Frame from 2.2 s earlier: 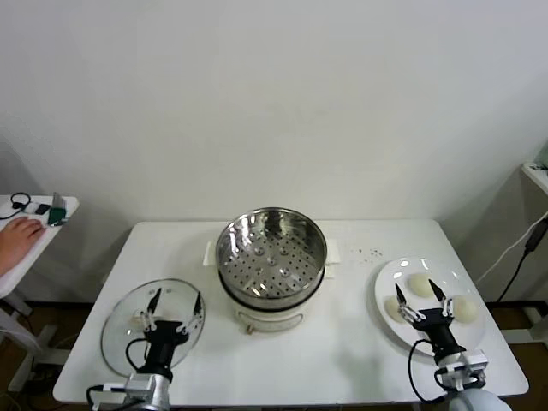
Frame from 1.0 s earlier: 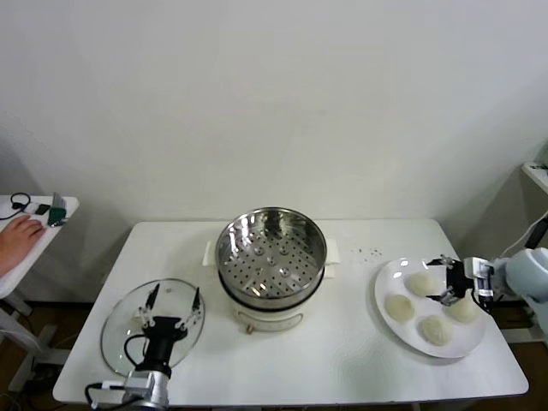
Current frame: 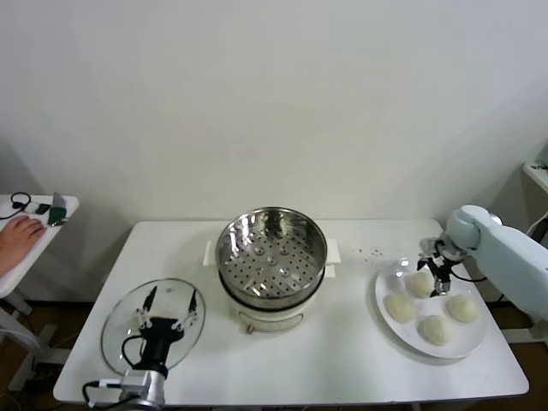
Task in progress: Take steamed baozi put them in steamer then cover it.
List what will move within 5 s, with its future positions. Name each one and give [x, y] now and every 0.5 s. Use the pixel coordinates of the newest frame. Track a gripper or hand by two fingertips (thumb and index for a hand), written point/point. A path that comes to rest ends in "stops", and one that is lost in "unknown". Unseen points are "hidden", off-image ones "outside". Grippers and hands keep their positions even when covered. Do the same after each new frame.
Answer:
white baozi: [421, 285] [420, 285] [420, 282] [387, 241] [341, 202] [286, 213] [268, 232] [270, 237] stops
robot's left gripper: [155, 287]/[193, 290] [152, 288]/[190, 290] [148, 290]/[186, 291] [148, 289]/[186, 291] [148, 293]/[186, 294] [147, 293]/[185, 294] [141, 291]/[180, 292] [141, 290]/[180, 291] [144, 291]/[183, 293] stops
robot's right gripper: [418, 271]/[429, 298] [415, 272]/[428, 298] [417, 270]/[429, 293] [383, 224]/[400, 245] [313, 192]/[338, 207] [264, 217]/[292, 223] [254, 234]/[281, 236] [252, 236]/[283, 237] [270, 212]/[302, 220] [341, 205]/[361, 232] [395, 256]/[405, 286]

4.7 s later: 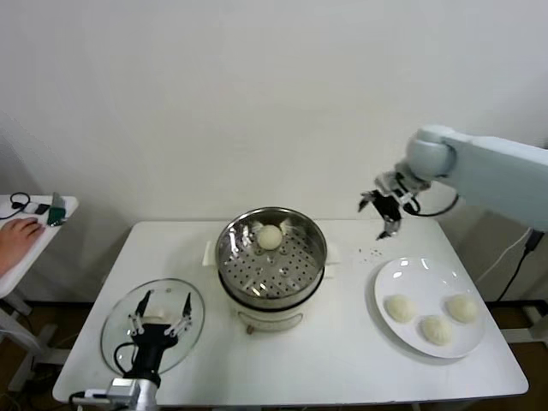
white baozi: [400, 308] [400, 308] [400, 308] [399, 307] [399, 303] [388, 266] [344, 222] [283, 219] [253, 248] [246, 263] [246, 264]
robot's right gripper: [371, 221]/[386, 251] [400, 273]/[410, 303] [399, 290]/[408, 319] [396, 294]/[404, 323] [396, 294]/[402, 318] [388, 255]/[393, 278] [334, 200]/[338, 223] [269, 213]/[273, 236] [249, 245]/[254, 268] [243, 254]/[250, 281] [259, 238]/[268, 265]

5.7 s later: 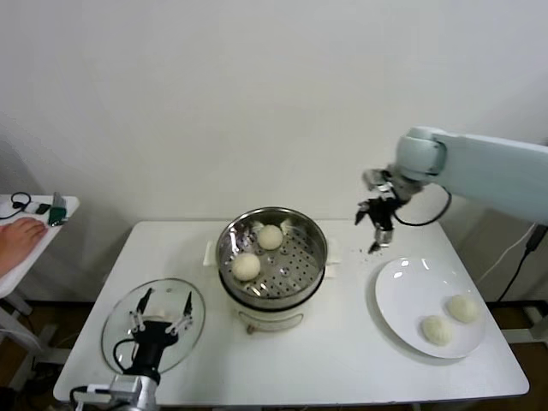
white baozi: [437, 330] [437, 330] [437, 330] [437, 330] [430, 319] [423, 305] [395, 273] [338, 231] [290, 252] [278, 278] [279, 281]
robot's right gripper: [366, 229]/[378, 259] [422, 274]/[434, 305] [438, 307]/[452, 339] [433, 314]/[447, 347] [430, 317]/[443, 345] [422, 311]/[435, 336] [384, 252]/[405, 273] [316, 224]/[343, 237] [270, 257]/[299, 260] [264, 283]/[293, 283] [260, 275]/[295, 275]

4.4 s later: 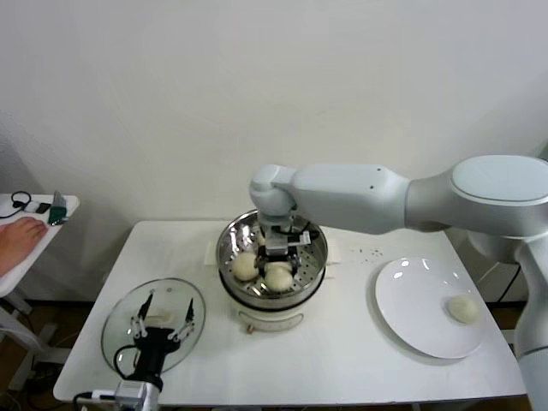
white baozi: [462, 308] [462, 308] [462, 308] [462, 308] [462, 308] [462, 308] [462, 308] [462, 308] [452, 299] [403, 254] [353, 209]
robot's left gripper: [151, 295]/[190, 299] [151, 294]/[190, 298] [154, 296]/[193, 300] [151, 297]/[190, 301] [154, 300]/[193, 304] [157, 302]/[196, 306] [154, 302]/[193, 305] [154, 302]/[193, 306] [153, 302]/[192, 306] [158, 303]/[197, 307] [160, 301]/[200, 307]
robot's right gripper: [264, 280]/[293, 280] [260, 280]/[294, 280] [283, 237]/[318, 246] [363, 214]/[383, 241] [425, 263]/[436, 293] [454, 286]/[464, 316] [459, 293]/[470, 322] [460, 295]/[471, 324] [458, 296]/[468, 321] [434, 255]/[440, 279] [360, 194]/[364, 216]

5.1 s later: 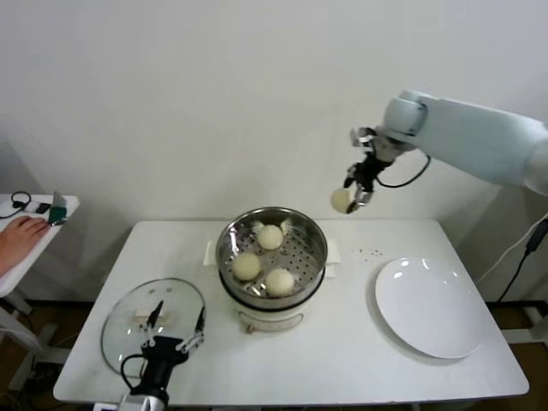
white baozi: [343, 200] [322, 221] [301, 242] [298, 248] stops
robot's left gripper: [161, 301]/[200, 307] [160, 299]/[199, 305] [155, 300]/[194, 305] [153, 301]/[192, 306] [153, 299]/[192, 305] [148, 299]/[187, 306] [143, 299]/[182, 309] [128, 298]/[160, 315] [136, 298]/[148, 321] [145, 297]/[149, 319] [147, 287]/[151, 309]
robot's right gripper: [345, 192]/[349, 215] [299, 211]/[304, 233] [297, 233]/[303, 255] [299, 240]/[307, 264] [296, 223]/[303, 249] [299, 189]/[299, 219] [338, 162]/[319, 187] [392, 180]/[363, 192] [437, 232]/[405, 236] [450, 264]/[417, 266] [454, 269]/[421, 271]

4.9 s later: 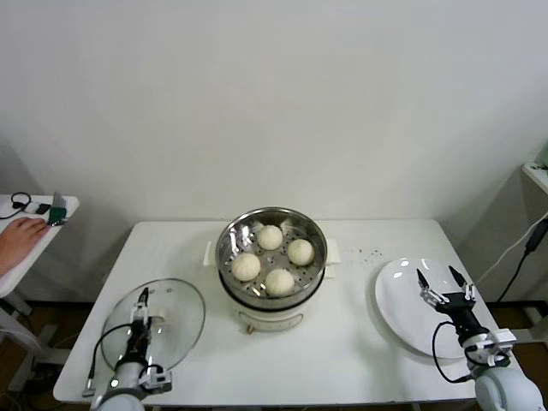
round glass lid: [153, 327] [154, 325] [147, 320] [128, 307] [111, 290] [140, 253] [208, 237] [237, 243] [266, 250] [271, 251] [270, 251]
human hand: [9, 226]/[29, 218] [10, 226]/[30, 215] [10, 225]/[31, 214] outside outside outside outside outside [1, 229]/[15, 222] stops
robot's left gripper: [147, 289]/[151, 311] [149, 286]/[153, 305] [153, 293]/[154, 298] [140, 286]/[141, 288] [109, 260]/[110, 262] [128, 224]/[129, 226] [197, 203]/[198, 206] [249, 210]/[250, 212] [269, 216]/[269, 218] stops
robot's right gripper: [455, 268]/[422, 270] [450, 274]/[417, 276] [446, 278]/[414, 281] [446, 276]/[414, 279] [439, 267]/[407, 271] [418, 258]/[389, 264] [413, 259]/[384, 265] [419, 259]/[389, 265] stops

